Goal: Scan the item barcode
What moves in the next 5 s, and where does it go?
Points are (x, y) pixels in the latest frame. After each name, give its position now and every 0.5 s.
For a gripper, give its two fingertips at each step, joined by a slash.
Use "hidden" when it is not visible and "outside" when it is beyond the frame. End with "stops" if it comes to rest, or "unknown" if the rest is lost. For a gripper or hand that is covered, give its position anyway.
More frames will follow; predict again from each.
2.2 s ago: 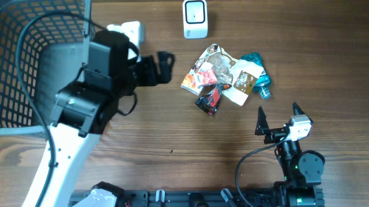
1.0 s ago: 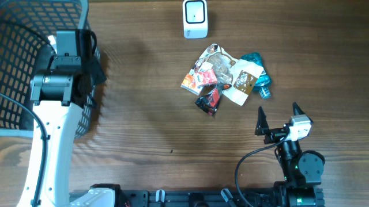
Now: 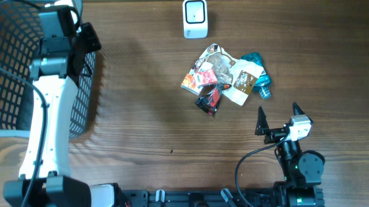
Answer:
black and red packet: (212, 99) (212, 99) (212, 99) (212, 99) (212, 99) (212, 101) (216, 102) (210, 71) (197, 18) hidden hidden
robot's left gripper: (84, 33)/(85, 33) (127, 52)/(152, 45) (130, 82)/(160, 71) (124, 81)/(154, 70) stops
robot's right gripper: (261, 107)/(292, 103) (261, 107)/(292, 103) (258, 107)/(289, 101) (258, 98)/(279, 92) (229, 76)/(251, 84) (210, 94)/(224, 98) (217, 96)/(219, 97) (217, 67)/(218, 67) (198, 4)/(199, 4) (208, 2)/(209, 2) outside

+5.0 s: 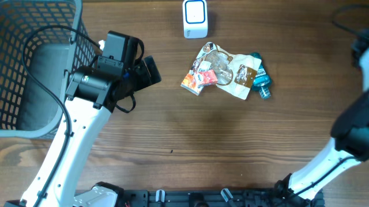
pink tissue pack: (205, 78) (205, 78) (205, 78) (202, 82) (198, 86) (199, 86) (201, 88) (206, 97) (209, 104) (211, 109) (210, 109)
orange tissue pack: (193, 85) (193, 85) (193, 85) (190, 88) (186, 92) stops
white and brown snack pouch: (226, 70) (226, 70) (226, 70) (223, 76) (219, 82) stops
robot's right gripper: outside (352, 41)/(365, 51) (220, 38)/(240, 29) (218, 63)/(230, 57) (223, 53)/(223, 53) (192, 68)/(207, 64) (192, 92)/(210, 86) (199, 87)/(213, 76) (208, 111)/(217, 103) (211, 108)/(220, 102) (209, 107)/(217, 104)

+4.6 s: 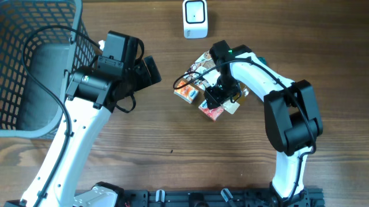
pink tissue pack: (212, 110) (209, 106) (206, 85) (211, 42) (213, 30) hidden hidden (348, 61) (362, 71) hidden (368, 73)
robot's right gripper: (210, 108)/(218, 102) (209, 107)/(216, 104) (211, 77)/(212, 78) (215, 40)/(215, 40) (210, 27)/(211, 28) outside (198, 2)/(199, 2) (324, 24)/(325, 24) outside (308, 23)/(325, 34) (210, 57)/(228, 50)

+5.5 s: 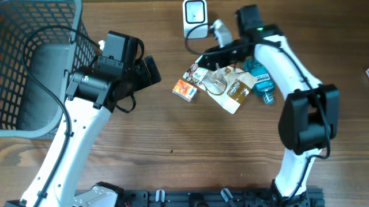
orange tissue pack: (184, 90) (184, 90) (184, 90) hidden hidden hidden hidden (198, 90) (193, 83) (187, 76) (182, 69)
white and brown snack pouch: (220, 81) (220, 81) (220, 81) (220, 81) (220, 81) (220, 81) (220, 81) (220, 80) (223, 78) (225, 77) (227, 75)
robot's left gripper: (124, 82)/(154, 70) (121, 82)/(151, 70) (121, 78)/(151, 66) (91, 83)/(116, 64) (89, 85)/(114, 65) (92, 86)/(117, 67) stops
robot's right gripper: (198, 65)/(210, 61) (181, 95)/(190, 89) (193, 86)/(204, 82) (181, 96)/(190, 88) (183, 94)/(190, 86) (180, 100)/(188, 91) (186, 91)/(186, 90) (200, 87)/(200, 87) (216, 80)/(226, 81) (200, 92)/(206, 93) (185, 70)/(185, 70)

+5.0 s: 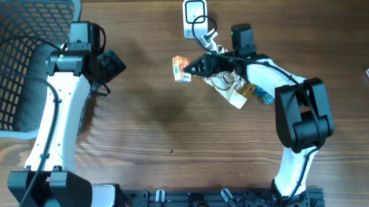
orange tissue pack: (182, 69) (197, 52) (207, 51) (214, 59) hidden hidden hidden hidden hidden hidden hidden
robot's right gripper: (185, 70)/(185, 70) (206, 51)/(206, 51) (206, 47)/(206, 47) (218, 62)/(218, 62) outside (210, 4)/(211, 3) outside outside (279, 35)/(293, 42) (215, 58)/(234, 51) (222, 63)/(222, 63)

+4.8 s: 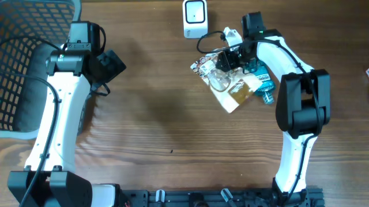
white and brown snack pouch: (226, 79) (239, 55) (211, 81) (198, 95) (195, 100) (198, 100) (200, 100) (197, 97) (200, 94) (212, 88) (224, 82)
robot's left gripper: (92, 86)/(117, 67) (92, 86)/(117, 67) (92, 86)/(117, 67) (92, 86)/(117, 67) (144, 91)/(168, 77) (179, 119)/(197, 104) (185, 105)/(194, 97) (178, 89)/(178, 89) (158, 98)/(160, 97) (170, 105)/(170, 104) (173, 102)/(173, 101)
robot's right gripper: (218, 67)/(229, 62) (236, 41)/(237, 40) (212, 68)/(215, 66) (192, 77)/(215, 68) (264, 31)/(294, 40) (241, 44)/(263, 52) (234, 49)/(254, 58) (233, 56)/(252, 64) (203, 82)/(222, 85) (185, 89)/(197, 93) (210, 83)/(213, 84)

